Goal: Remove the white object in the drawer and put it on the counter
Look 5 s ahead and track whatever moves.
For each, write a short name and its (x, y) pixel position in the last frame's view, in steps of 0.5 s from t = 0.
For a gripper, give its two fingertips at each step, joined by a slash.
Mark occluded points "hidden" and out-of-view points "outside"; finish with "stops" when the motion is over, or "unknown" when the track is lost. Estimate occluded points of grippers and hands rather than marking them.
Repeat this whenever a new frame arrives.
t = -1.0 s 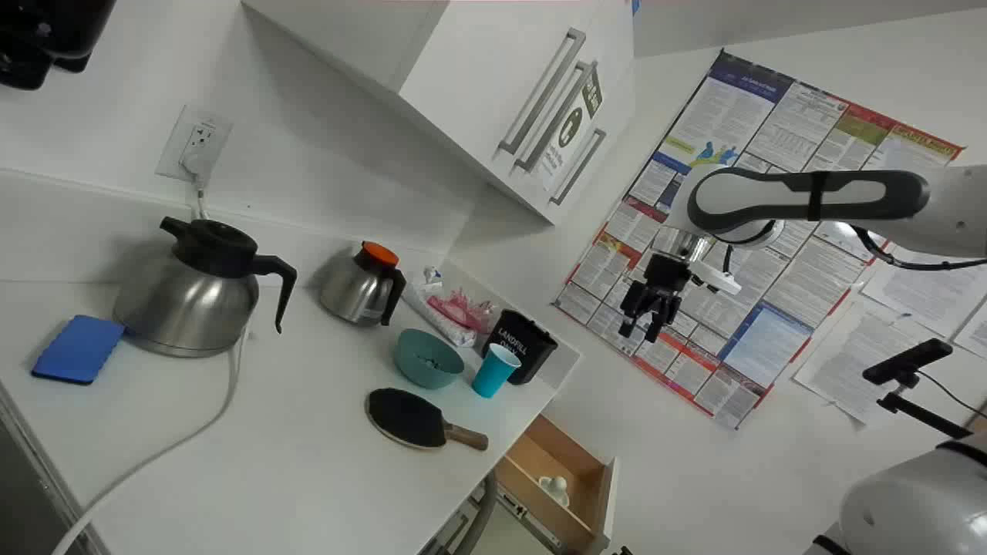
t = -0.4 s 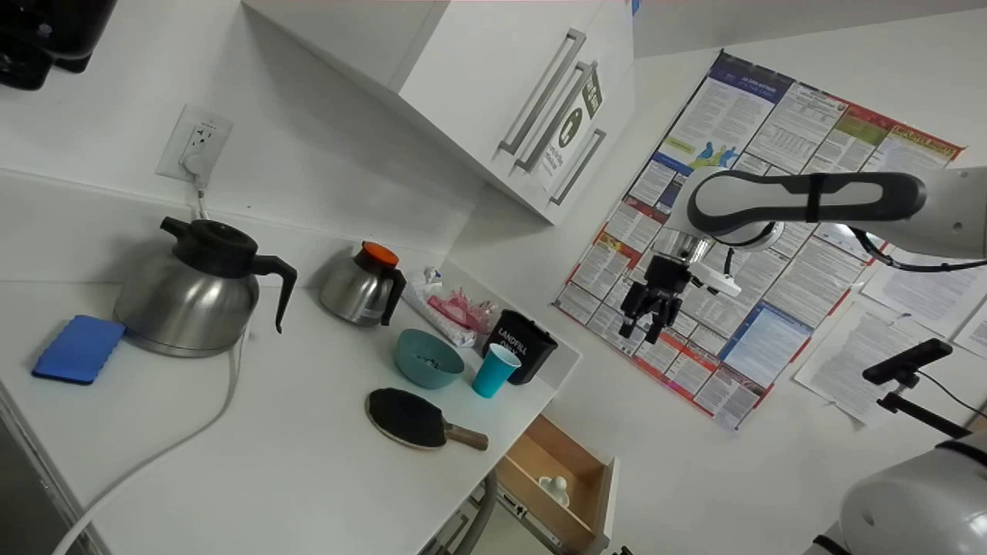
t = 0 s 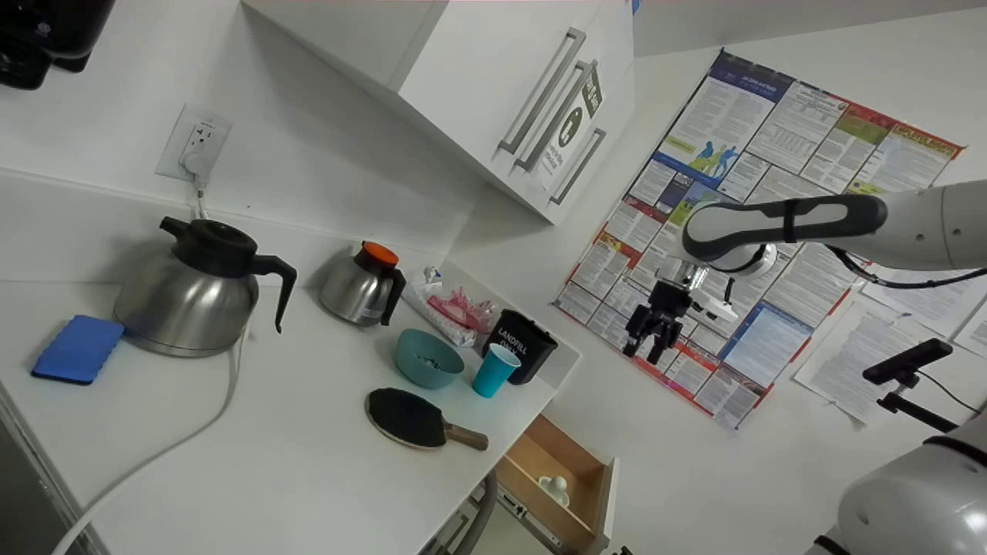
gripper: (648, 360)/(627, 354) (642, 399)/(622, 395) (640, 408)/(619, 404) (618, 413)/(600, 415) (603, 440)/(593, 449) (600, 452)/(590, 463) (592, 455)/(583, 465) (581, 461)/(571, 472) (572, 466)/(561, 477) (565, 470)/(554, 482) (557, 479)/(551, 485)

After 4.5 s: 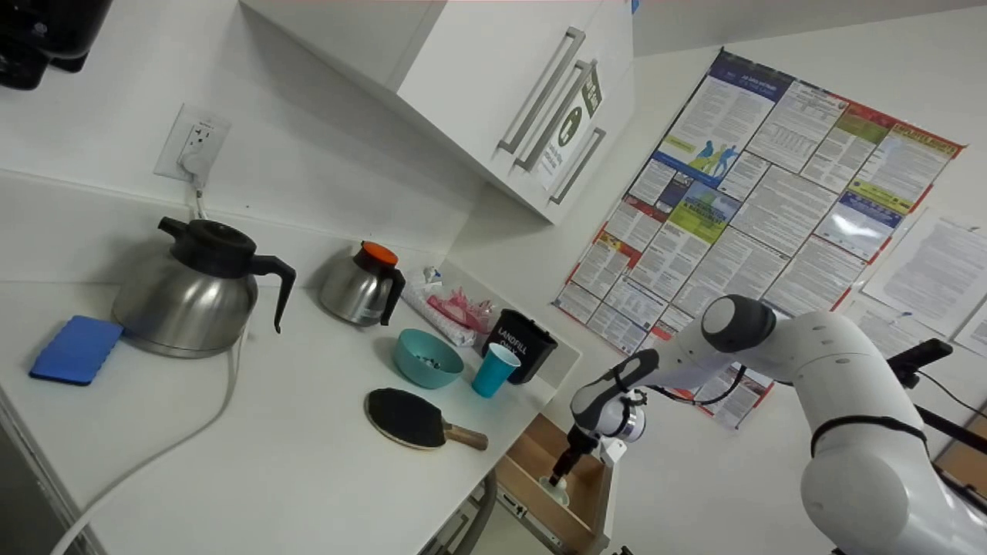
white round plastic object with knob: (554, 490) (558, 474) (563, 458) (566, 440) (539, 408) (524, 415) (508, 422) (499, 421) stops
gripper: (564, 471)/(553, 482) (557, 478)/(551, 485) (561, 468)/(555, 473) (569, 427)/(562, 430) (543, 395)/(537, 396) (529, 400)/(524, 405) (509, 407)/(505, 415) (499, 404)/(495, 415) (497, 397)/(491, 415) (499, 390)/(491, 410) (502, 384)/(495, 405)

